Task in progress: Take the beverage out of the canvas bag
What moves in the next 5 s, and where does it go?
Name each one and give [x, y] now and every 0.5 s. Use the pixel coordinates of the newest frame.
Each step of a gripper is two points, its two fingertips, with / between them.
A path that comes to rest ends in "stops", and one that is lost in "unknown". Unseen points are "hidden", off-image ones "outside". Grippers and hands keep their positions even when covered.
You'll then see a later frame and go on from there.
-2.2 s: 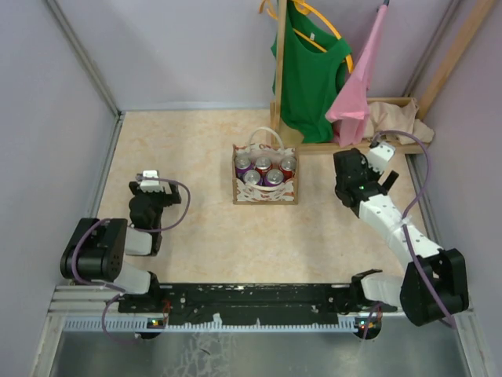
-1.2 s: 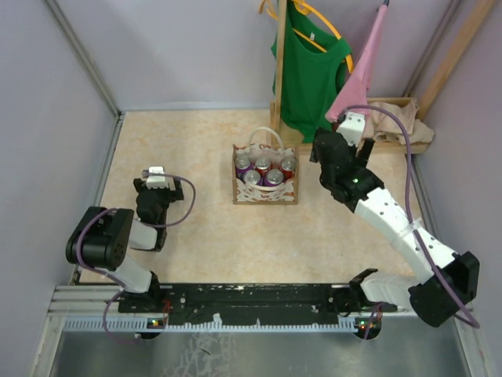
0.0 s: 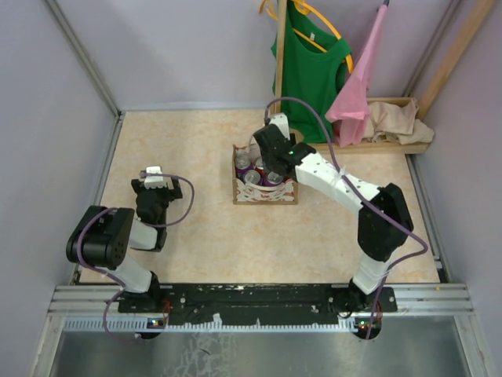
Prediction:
red soda can: hidden hidden [287, 169] [287, 169] [287, 169] hidden [287, 164] hidden hidden hidden [307, 213]
robot's right gripper: [273, 163]/[288, 160] [276, 161]/[292, 159] [279, 156]/[300, 157] [279, 159]/[299, 161] [280, 163]/[299, 165] [280, 166]/[298, 168] [280, 161]/[299, 160] [284, 135]/[305, 134] [323, 134]/[347, 139] [314, 199]/[335, 201] [303, 204]/[322, 206]

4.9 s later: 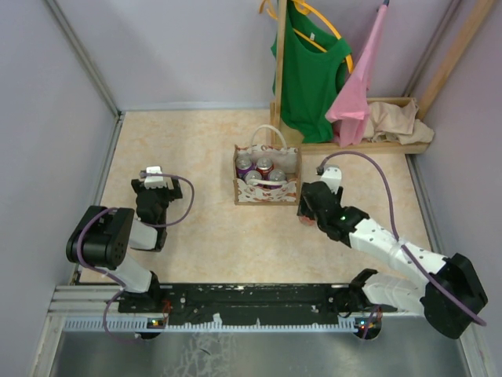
purple soda can: [276, 181] [276, 181] [276, 181] [276, 181] [276, 181] [276, 181] [276, 181] hidden hidden [280, 170] [284, 151]
robot's right gripper: [304, 203]/[323, 205] [297, 206]/[316, 207] [285, 204]/[314, 204] [296, 168]/[328, 171] [274, 142]/[302, 140] [265, 165]/[292, 160] [264, 181]/[291, 174] [267, 181]/[292, 175] [270, 182]/[288, 178] [271, 164]/[290, 159] [282, 136]/[304, 133]

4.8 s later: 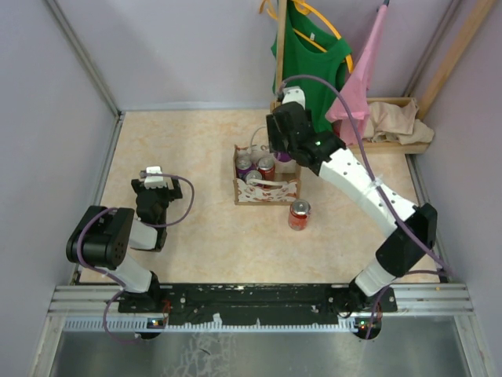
purple soda can: [284, 151] hidden hidden [326, 214] stops
robot's right gripper: [277, 139]/[298, 136] [311, 133]/[335, 133] [327, 191]/[349, 192] [322, 202]/[342, 205] [319, 206]/[339, 209] [316, 207]/[344, 212] [315, 164]/[345, 170] [276, 148]/[304, 145] [254, 163]/[282, 157] [246, 176]/[274, 170] [242, 184]/[269, 179]

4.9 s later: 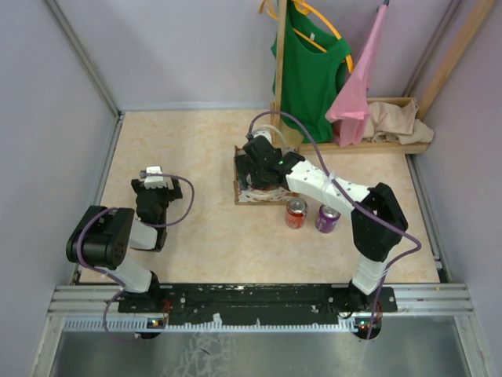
purple soda can: [253, 182] hidden hidden [256, 174] hidden hidden hidden [264, 219] [262, 223] stops
robot's right gripper: [243, 184]/[269, 179] [243, 187]/[267, 183] [244, 186]/[263, 183] [251, 178]/[270, 172] [261, 149]/[282, 144] [295, 151]/[319, 148] [278, 203]/[299, 195] [255, 215]/[273, 206] [251, 221]/[269, 213] [247, 222]/[273, 212] [241, 191]/[269, 178]

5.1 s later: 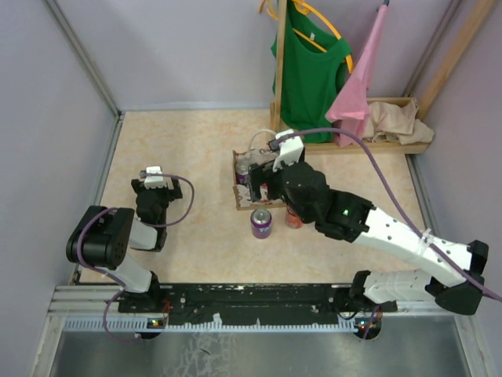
robot's right gripper: [247, 176]/[277, 164] [264, 147]/[290, 142] [255, 154]/[277, 151] [255, 168]/[280, 164] [260, 169]/[283, 166] [262, 172]/[280, 169] [263, 172]/[281, 169] [266, 158]/[285, 155] [273, 142]/[296, 138] [311, 171]/[335, 171] [305, 222]/[327, 219]

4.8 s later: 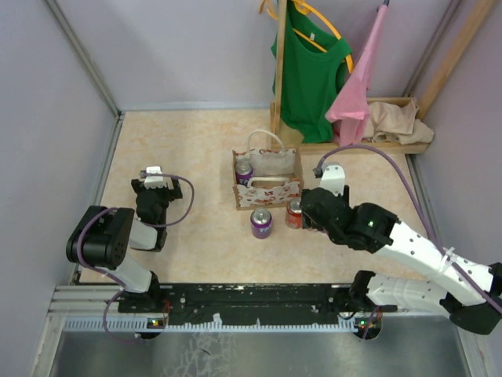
robot's right gripper: [307, 211]/[329, 209] [306, 231]/[327, 228] [297, 237]/[317, 235] [292, 237]/[321, 235] [287, 209]/[318, 206] [289, 148]/[315, 147] [258, 146]/[271, 143] [241, 168]/[262, 162] [239, 173]/[264, 166] [231, 171]/[256, 164] [232, 173]/[257, 165]

